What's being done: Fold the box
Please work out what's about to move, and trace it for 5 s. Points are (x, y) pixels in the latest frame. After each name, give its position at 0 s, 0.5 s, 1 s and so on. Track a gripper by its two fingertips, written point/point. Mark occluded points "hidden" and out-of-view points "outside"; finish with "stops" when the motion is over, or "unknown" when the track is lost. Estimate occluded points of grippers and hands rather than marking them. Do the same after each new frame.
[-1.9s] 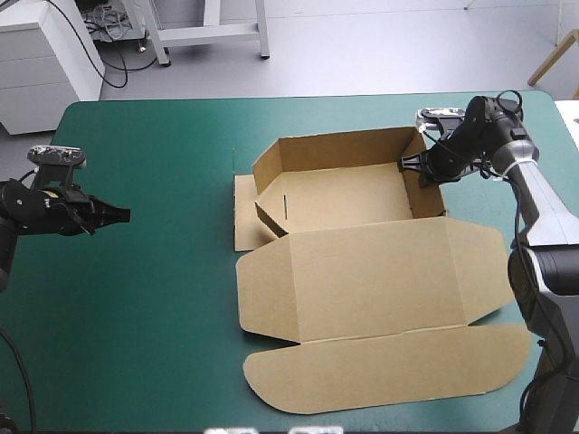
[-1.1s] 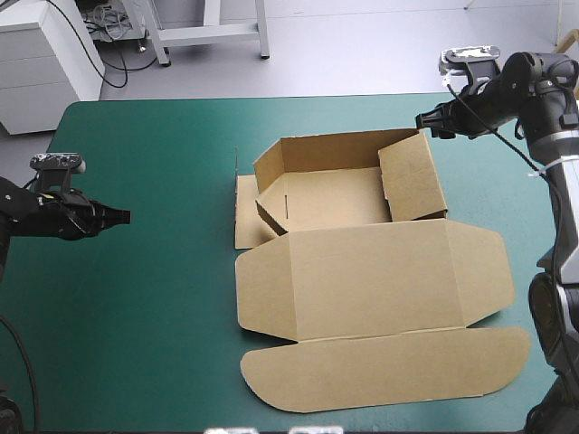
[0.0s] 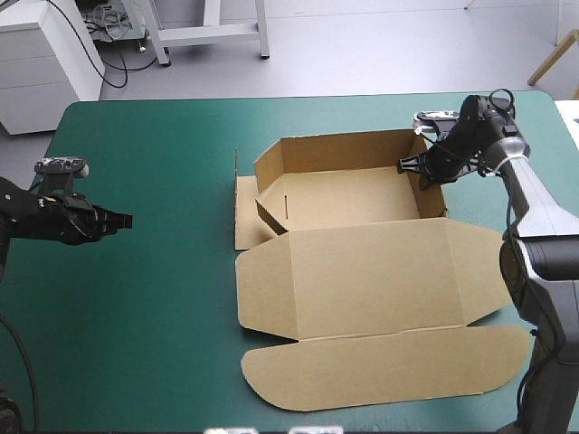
brown cardboard box: (368, 276) (362, 268) (356, 260) (344, 252) (315, 247) (302, 267) (276, 281) (253, 288) (250, 293) (250, 295) (258, 293)
left gripper: (132, 222)/(128, 222) (139, 216)/(135, 214) (146, 210)/(142, 206) (154, 202)/(150, 196) (166, 187)/(161, 182) (174, 193)/(169, 187) (174, 200)/(170, 194) (177, 205)/(175, 199) (167, 228)/(162, 225) (150, 241)/(142, 242) (160, 232)/(151, 233)
right gripper: (421, 188)/(429, 186) (417, 178)/(426, 176) (414, 167)/(424, 165) (407, 158)/(417, 156) (384, 152)/(395, 150) (349, 172)/(361, 170) (319, 184)/(330, 182) (296, 190)/(306, 188) (290, 195)/(300, 193) (287, 196)/(297, 194) (301, 195)/(311, 194)

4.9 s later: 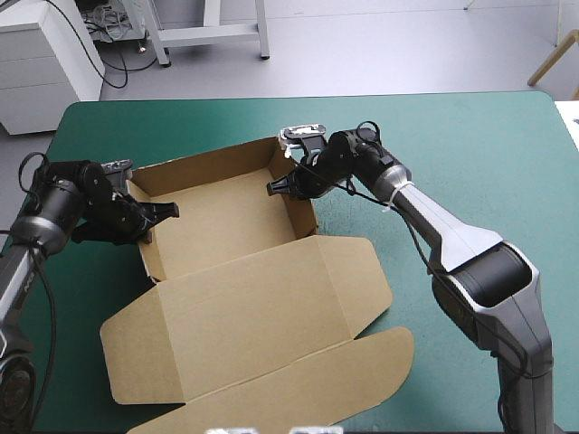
brown cardboard box: (252, 296) (282, 281) (294, 291) (294, 290) (296, 282) (301, 265) (305, 252) (305, 252) (305, 252) (349, 255) (416, 260)
left gripper: (151, 240)/(142, 241) (197, 202)/(187, 202) (229, 201)/(220, 201) (232, 199)/(223, 199) (237, 185)/(227, 185) (241, 164)/(230, 165) (238, 151)/(230, 152) (212, 134)/(205, 134) (146, 292)/(129, 258) (125, 383)/(104, 334) (129, 406)/(108, 358)
right gripper: (290, 198)/(300, 196) (346, 186)/(356, 185) (370, 207)/(379, 206) (370, 207)/(379, 207) (371, 196)/(381, 196) (370, 177)/(381, 177) (370, 175)/(380, 174) (375, 164)/(385, 163) (369, 168)/(391, 170) (416, 179)/(440, 181) (497, 188)/(514, 190)

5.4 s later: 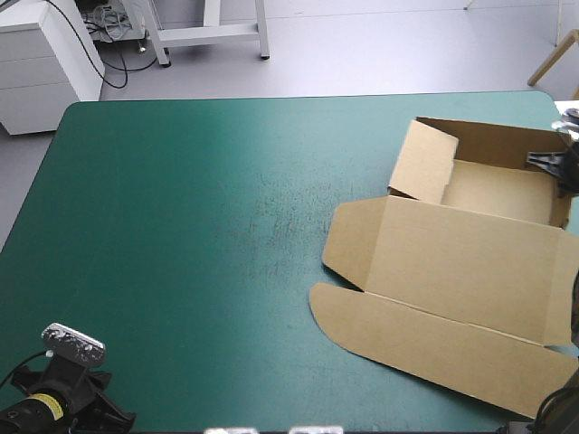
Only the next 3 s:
brown cardboard box: (467, 264) (480, 276) (492, 288) stops
left gripper: (132, 422)/(110, 377) (132, 422)/(110, 377) (132, 422)/(111, 377) (138, 417)/(117, 369) (139, 415)/(119, 366) (140, 415)/(121, 364) (141, 414)/(122, 363)
right gripper: (558, 195)/(570, 196) outside outside (577, 220)/(577, 223) (543, 273)/(553, 260) (502, 335)/(522, 304) (463, 393)/(494, 344)

